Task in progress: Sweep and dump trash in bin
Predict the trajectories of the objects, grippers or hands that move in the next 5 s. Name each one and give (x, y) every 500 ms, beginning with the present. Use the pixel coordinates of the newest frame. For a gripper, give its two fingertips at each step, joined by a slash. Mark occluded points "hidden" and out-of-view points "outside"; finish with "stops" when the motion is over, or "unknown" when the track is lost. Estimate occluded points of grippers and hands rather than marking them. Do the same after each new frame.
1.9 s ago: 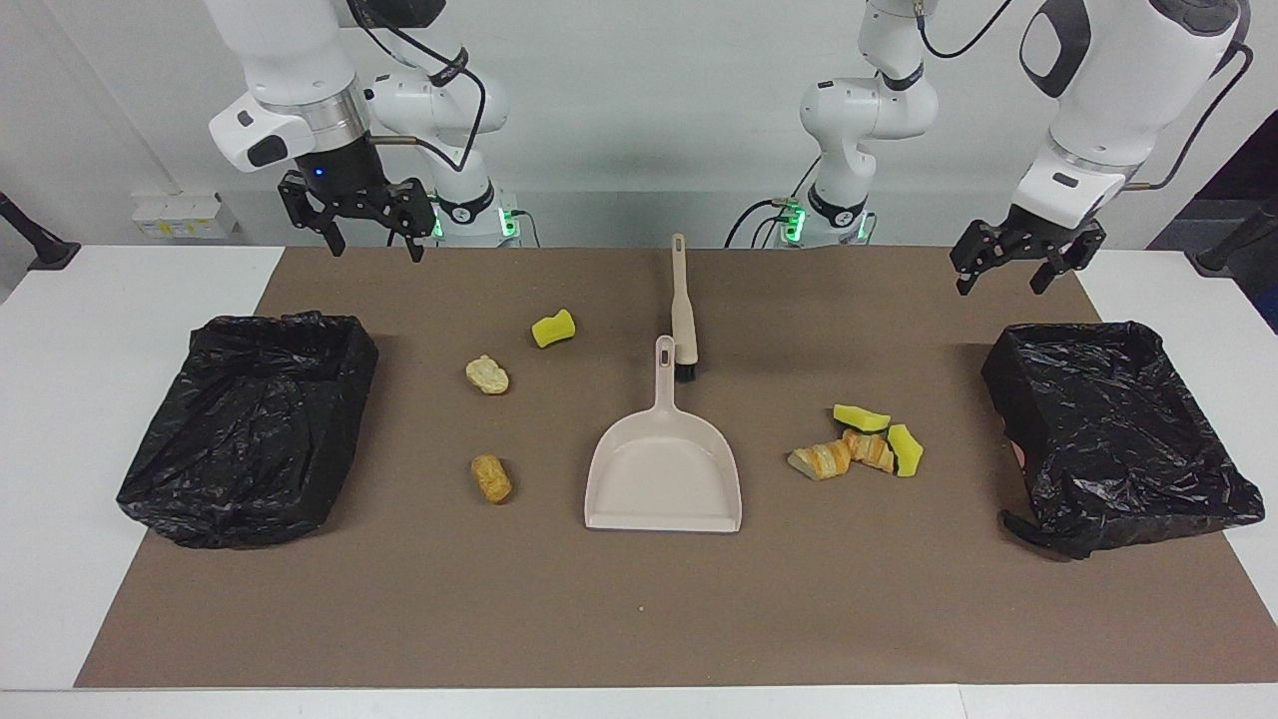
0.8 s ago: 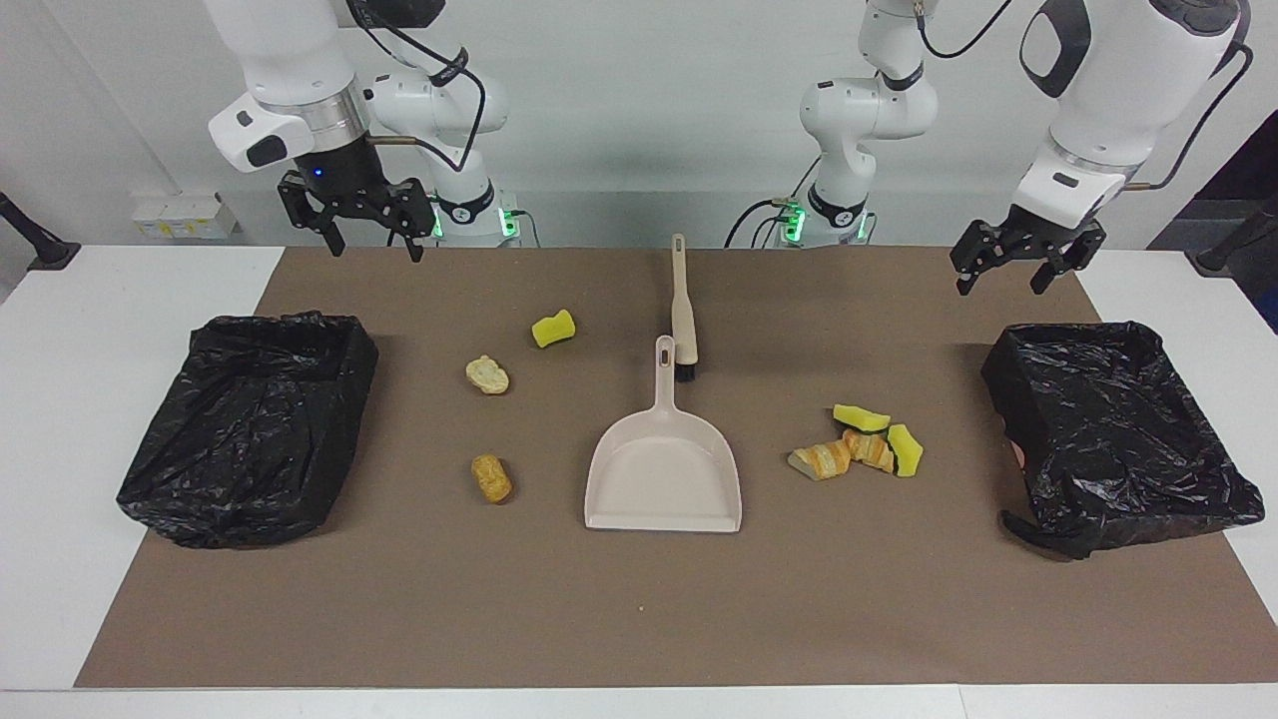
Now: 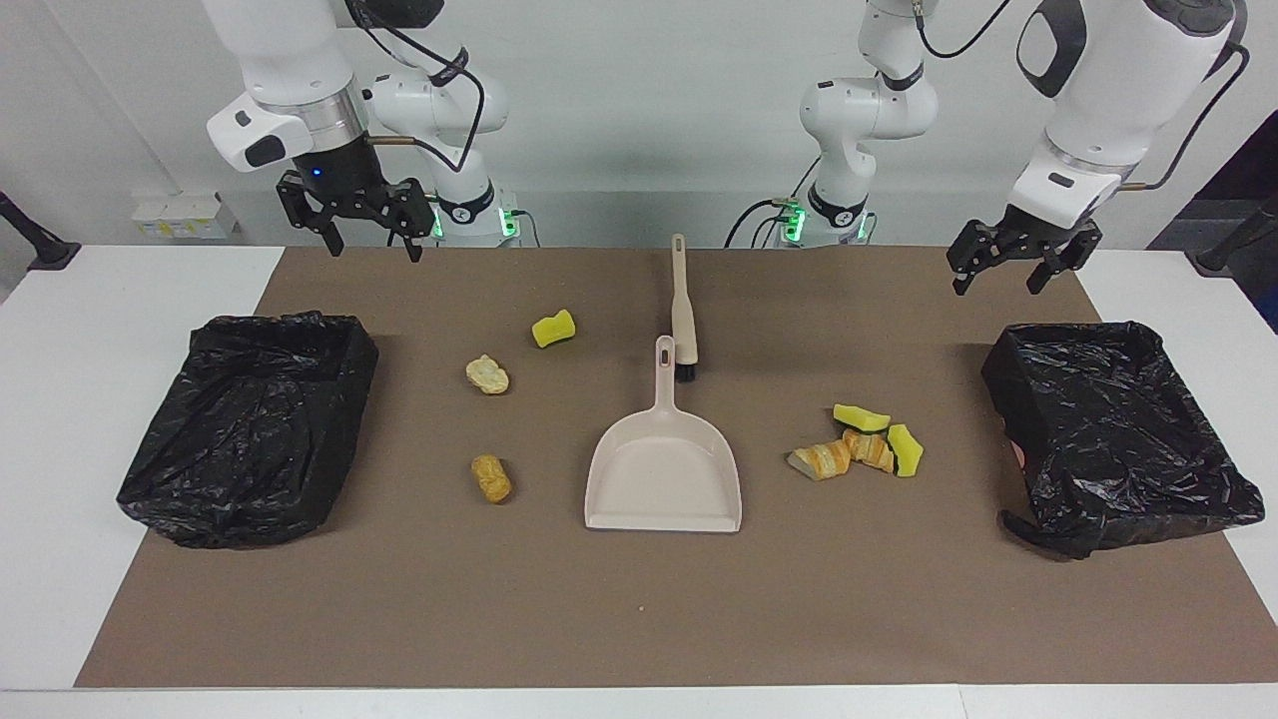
beige hand brush: (683, 314) (683, 314) (683, 314) (683, 314) (683, 314) (689, 317) (736, 332) (808, 336) (897, 369) (942, 416) (945, 434)
robot's left gripper: (962, 290)/(1031, 288) (831, 274)/(893, 277) (698, 265)/(752, 269) (647, 276)/(694, 279) (660, 278)/(699, 279) (681, 287)/(693, 288) (722, 293)/(735, 294) (793, 285)/(807, 286) (876, 321)/(890, 321) (917, 371)/(932, 370) (927, 394)/(941, 393)
robot's right gripper: (341, 252)/(414, 257) (339, 256)/(412, 261) (378, 291)/(450, 295) (479, 349)/(548, 353) (554, 361)/(619, 363) (631, 373)/(690, 374) (641, 389)/(696, 390) (636, 387)/(690, 388) (647, 378)/(688, 379) (659, 378)/(677, 378) (659, 377)/(677, 377)

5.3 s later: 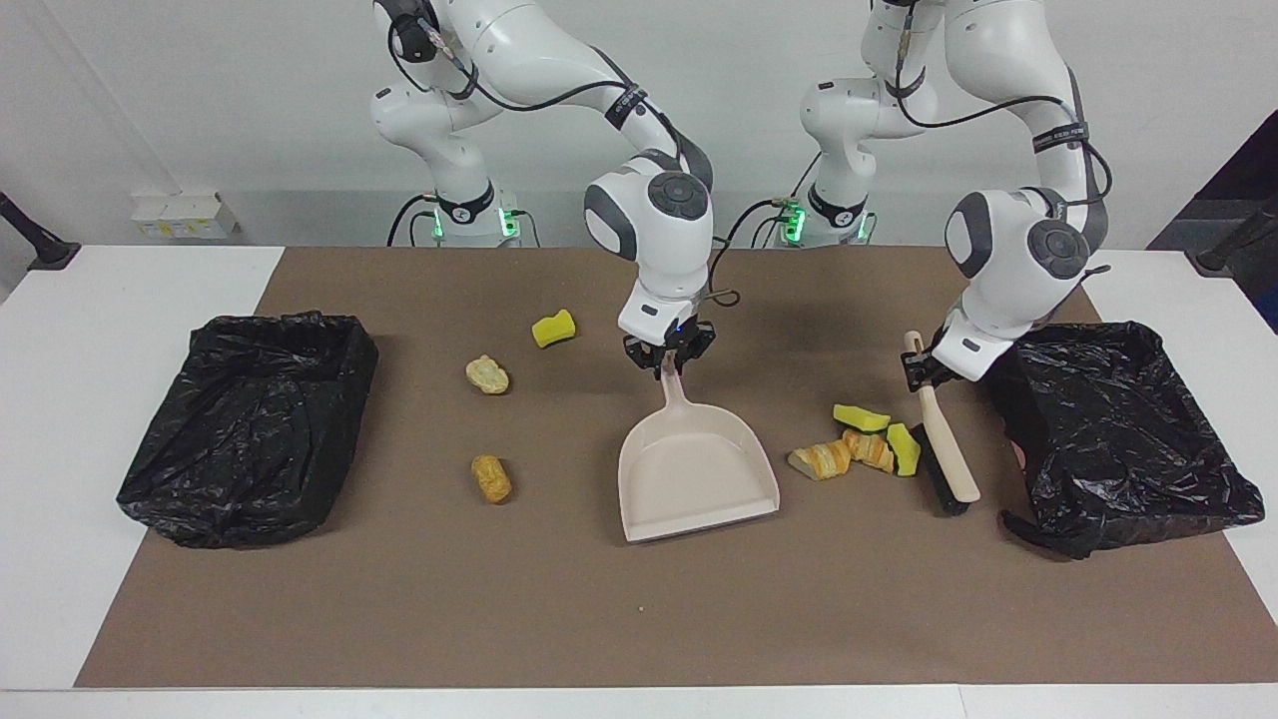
beige dustpan: (693, 457) (710, 459) (698, 449) (672, 438) (667, 433) (665, 433) (663, 434) (651, 436) (643, 431) stops
beige hand brush: (940, 435) (913, 423) (882, 417) (853, 417) (803, 411) (755, 404) (760, 406) (805, 410) (807, 421) (744, 400) (733, 390)
yellow sponge piece: (861, 417) (856, 417) (832, 409) (807, 407) (770, 404) (739, 403) (729, 411) (729, 415) (729, 415) (702, 403) (682, 389)
yellow sponge piece: (903, 449) (889, 441) (858, 437) (832, 437) (783, 432) (737, 423) (711, 424) (707, 431) (707, 429) (689, 418) (673, 406)
striped croissant piece: (819, 459) (819, 460) (800, 462) (781, 469) (758, 476) (745, 482) (750, 483) (759, 481) (759, 481) (737, 479) (718, 475)
torn bread chunk: (869, 449) (864, 449) (834, 445) (806, 443) (764, 441) (727, 439) (694, 439) (691, 444) (679, 437) (670, 432) (663, 429)
robot's left gripper: (915, 389)/(930, 388) (888, 378)/(901, 377) (852, 375)/(866, 373) (827, 376)/(840, 374) (771, 371)/(784, 370) (724, 364)/(737, 363) (727, 360)/(740, 358) (780, 372)/(793, 369) (780, 379)/(794, 377) (721, 359)/(734, 359) (691, 339)/(704, 339)
robot's right gripper: (658, 377)/(676, 373) (636, 391)/(650, 381) (610, 408)/(618, 393) (586, 418)/(590, 402) (586, 416)/(588, 400) (584, 416)/(586, 401) (584, 417)/(586, 401) (567, 423)/(570, 407) stops

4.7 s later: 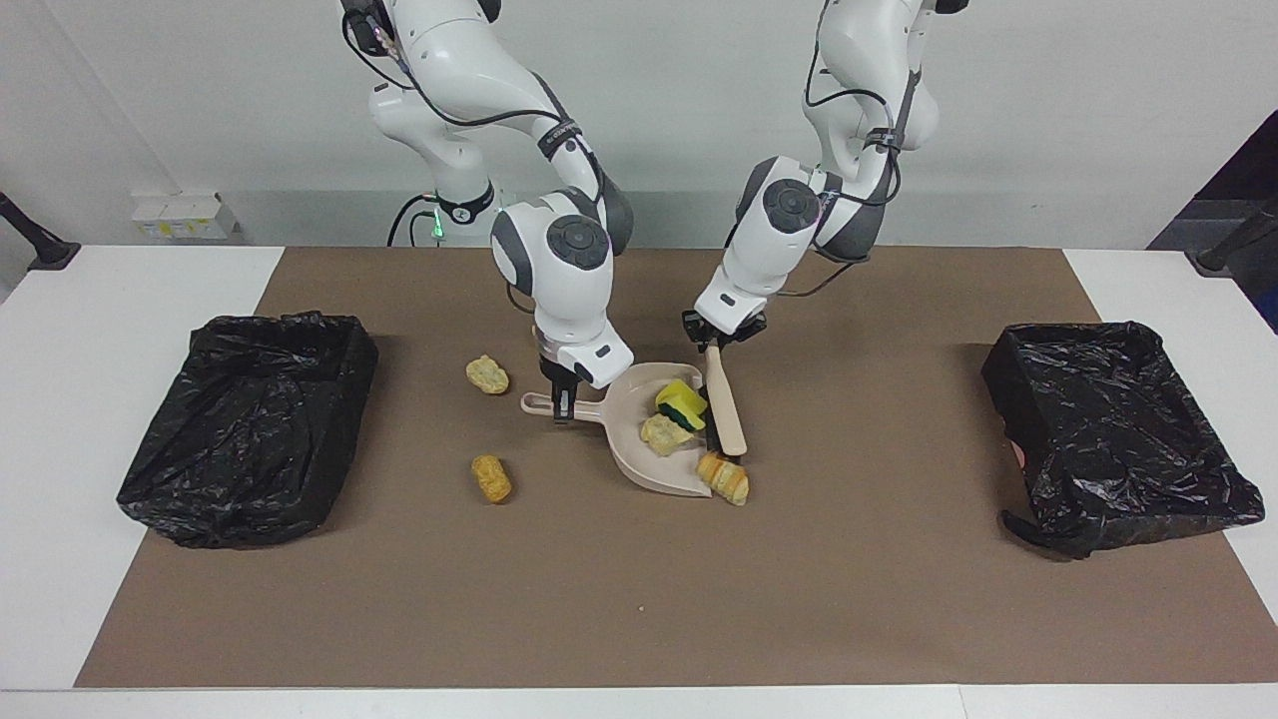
beige dustpan: (643, 423) (641, 422) (641, 421) (641, 421) (641, 421) (643, 421) (643, 421) (640, 424) (626, 425) (576, 427) (517, 426)
beige hand brush: (719, 391) (740, 390) (769, 419) (738, 420) (738, 406) (745, 358) (736, 320) (713, 317) stops
yellow sponge piece: (685, 395) (680, 386) (679, 383) (679, 383) (679, 383) (680, 383) (680, 383) (677, 386) (666, 386) (622, 385) (570, 383)
yellow sponge piece: (679, 411) (669, 403) (667, 401) (667, 401) (667, 401) (668, 400) (667, 399) (664, 402) (653, 403) (606, 403) (551, 402)
striped croissant piece: (723, 477) (715, 474) (713, 473) (700, 468) (692, 464) (693, 463) (694, 463) (691, 466) (677, 469) (627, 472) (562, 473)
torn bread chunk: (665, 431) (662, 428) (661, 427) (661, 427) (661, 427) (663, 426) (663, 425) (660, 428) (648, 429) (598, 431) (540, 429)
robot's left gripper: (702, 351)/(715, 351) (707, 331)/(721, 332) (773, 369)/(787, 370) (731, 374)/(745, 376) (717, 357)/(731, 358) (746, 306)/(761, 305) (718, 276)/(731, 275) (687, 280)/(700, 279) (687, 285)/(701, 284) (680, 296)/(726, 290) (711, 320)/(759, 313)
robot's right gripper: (561, 422)/(561, 406) (560, 421)/(560, 405) (560, 421)/(560, 405) (560, 421)/(560, 405) (560, 421)/(560, 405) (560, 421)/(560, 405) (562, 422)/(562, 406) (559, 424)/(559, 407) (544, 427)/(546, 411) (479, 430)/(481, 413) (416, 420)/(421, 402)

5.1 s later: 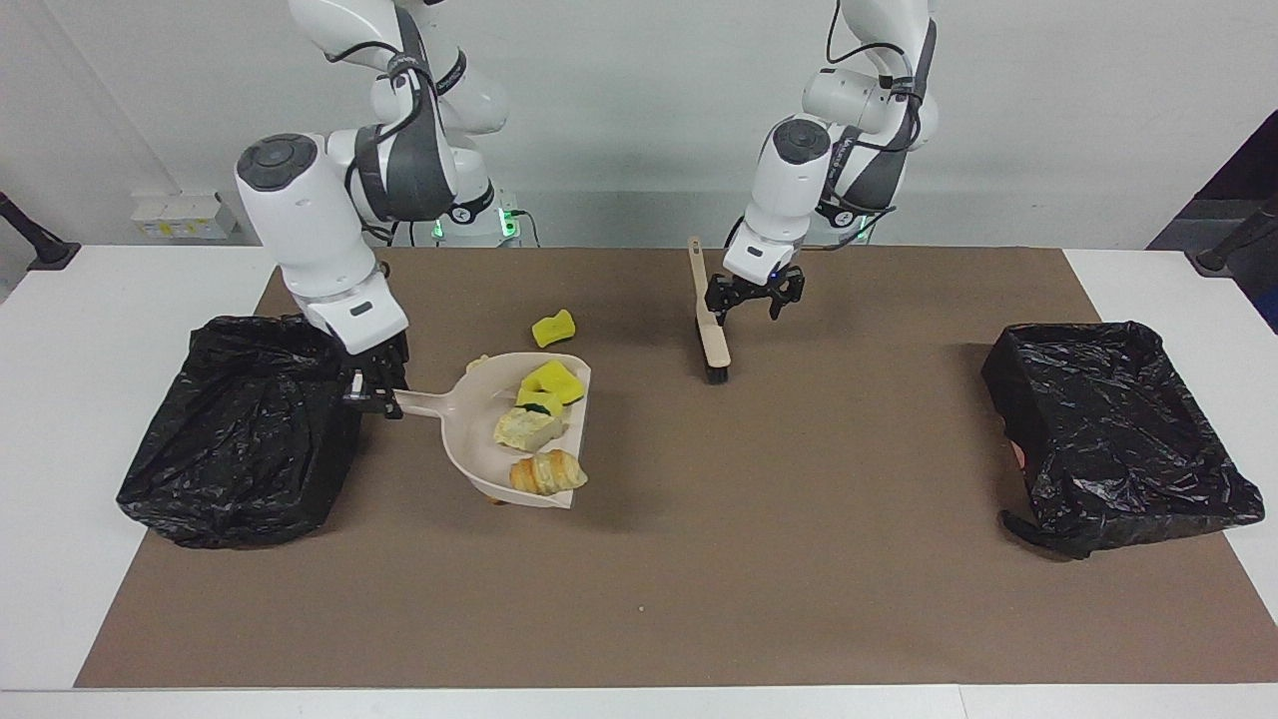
beige dustpan: (503, 425) (392, 407) (261, 372) (179, 381) (194, 385) (203, 381) (183, 368) (163, 357) (148, 350) (163, 355) (152, 374)
yellow sponge piece: (559, 382) (455, 368) (326, 337) (255, 361) (270, 376) (279, 375) (267, 370) (276, 372) (283, 370) (304, 362) (306, 362)
yellow sponge piece: (539, 401) (431, 388) (302, 355) (229, 373) (239, 383) (249, 383) (242, 385) (264, 396) (266, 397) (270, 385) (270, 383)
striped croissant piece: (547, 473) (417, 460) (274, 422) (187, 431) (210, 446) (218, 445) stops
torn bread chunk: (527, 427) (414, 412) (279, 376) (195, 385) (205, 393) (217, 395) (210, 397) (228, 412) stops
robot's left gripper: (722, 324)/(771, 319) (802, 340)/(856, 338) (910, 327)/(969, 329) (948, 270)/(1015, 272) (949, 271)/(1016, 273) (955, 272)/(1021, 273) (955, 272)/(1021, 273) (951, 270)/(1018, 272) (960, 266)/(1027, 267) stops
robot's right gripper: (391, 415)/(398, 397) (278, 386)/(290, 369) (139, 342)/(154, 326) (73, 317)/(94, 304) (108, 304)/(130, 293) (118, 291)/(141, 281) (101, 272)/(125, 261) (76, 255)/(102, 244) (52, 240)/(81, 231) (78, 245)/(106, 236) (67, 269)/(97, 260)

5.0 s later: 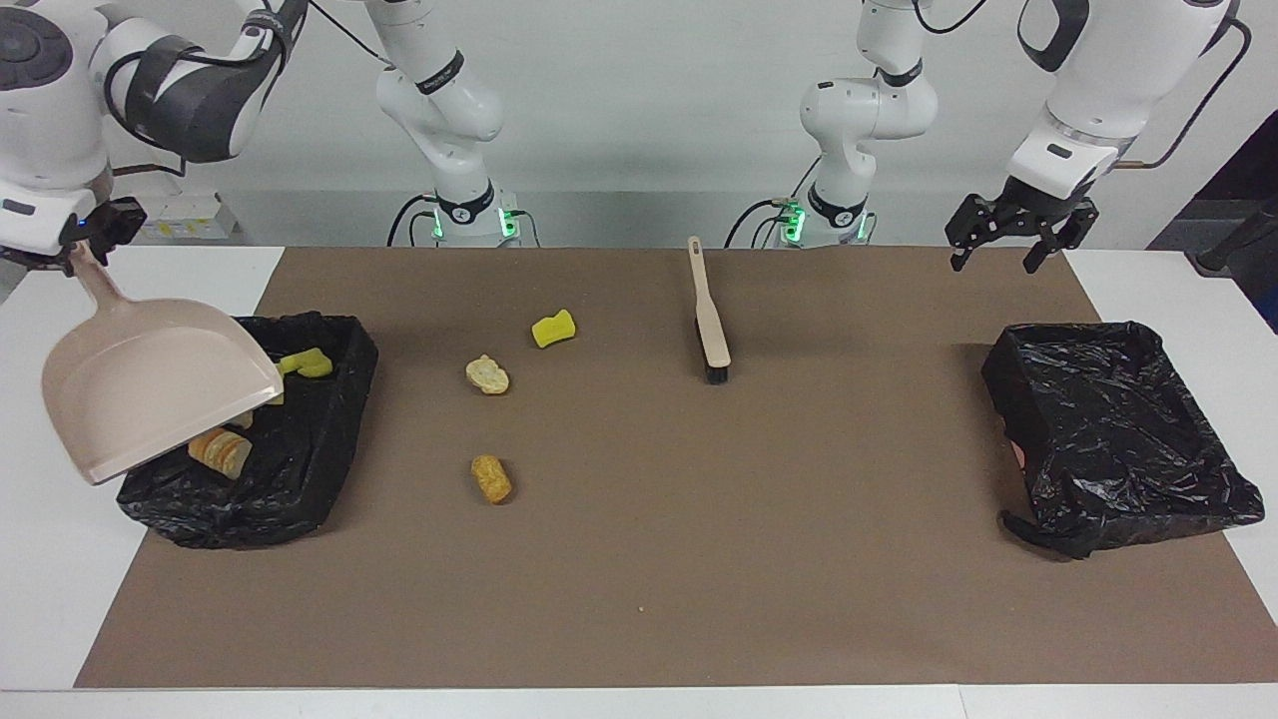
beige dustpan: (152, 373) (163, 375) (165, 389) (244, 419) (370, 445) (507, 496) (582, 540) (679, 536) (726, 524) (735, 519) (738, 516)
robot's right gripper: (66, 268)/(96, 260) (77, 273)/(106, 264) (70, 289)/(99, 279) (153, 318)/(180, 308) (305, 339)/(331, 332) (471, 382)/(494, 379) (566, 430)/(588, 430) (663, 444)/(683, 444) (707, 427)/(726, 426) stops

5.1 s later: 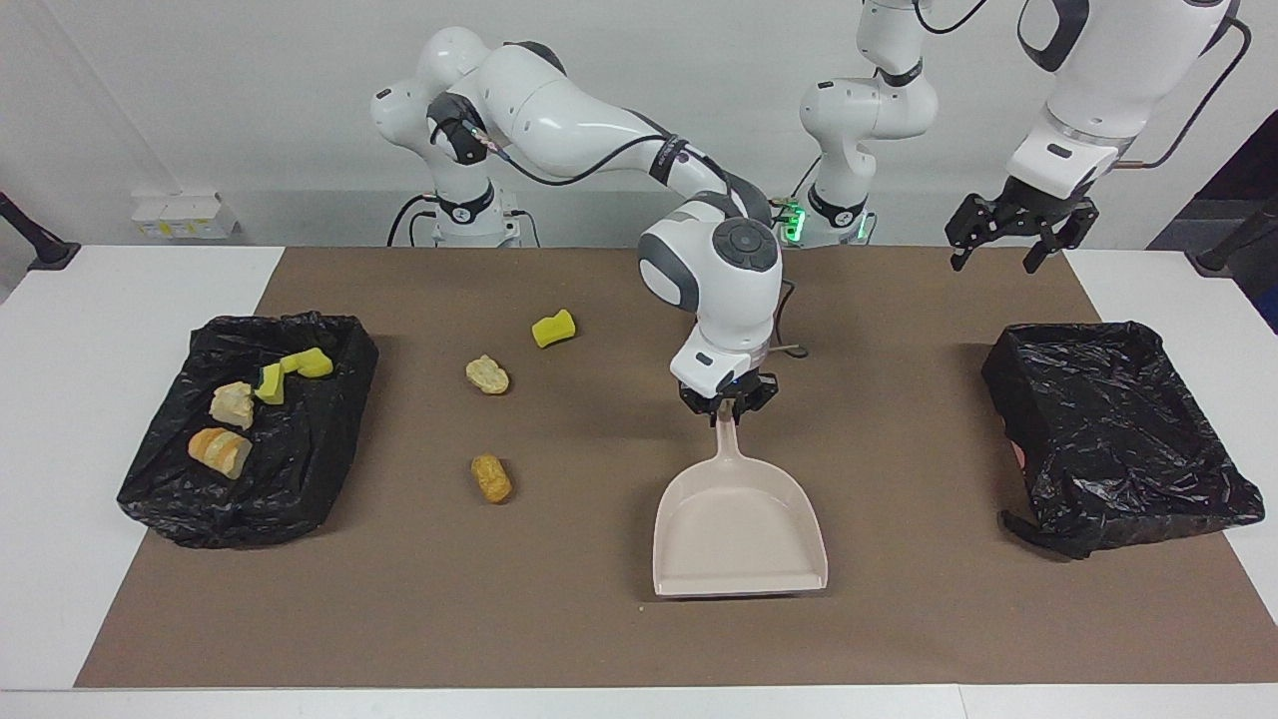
beige hand brush: hidden hidden hidden (709, 316) (709, 316) (709, 316) (709, 316) (709, 316) (692, 313) (635, 305) (595, 300)
robot's left gripper: (960, 266)/(1028, 267) (960, 266)/(1028, 267) (960, 266)/(1028, 267) (960, 266)/(1028, 267) (960, 266)/(1028, 267) (960, 266)/(1028, 267) (960, 266)/(1028, 267) (960, 266)/(1028, 267) (960, 266)/(1028, 267) (951, 264)/(1019, 266) (848, 315)/(915, 317)
robot's right gripper: (714, 423)/(734, 422) (713, 421)/(734, 420) (704, 405)/(756, 406) (687, 334)/(747, 334) (683, 284)/(735, 280) (676, 276)/(722, 273) (675, 273)/(713, 270) (687, 276)/(700, 275) (683, 272)/(697, 272) (637, 259)/(651, 262) (622, 251)/(633, 259)

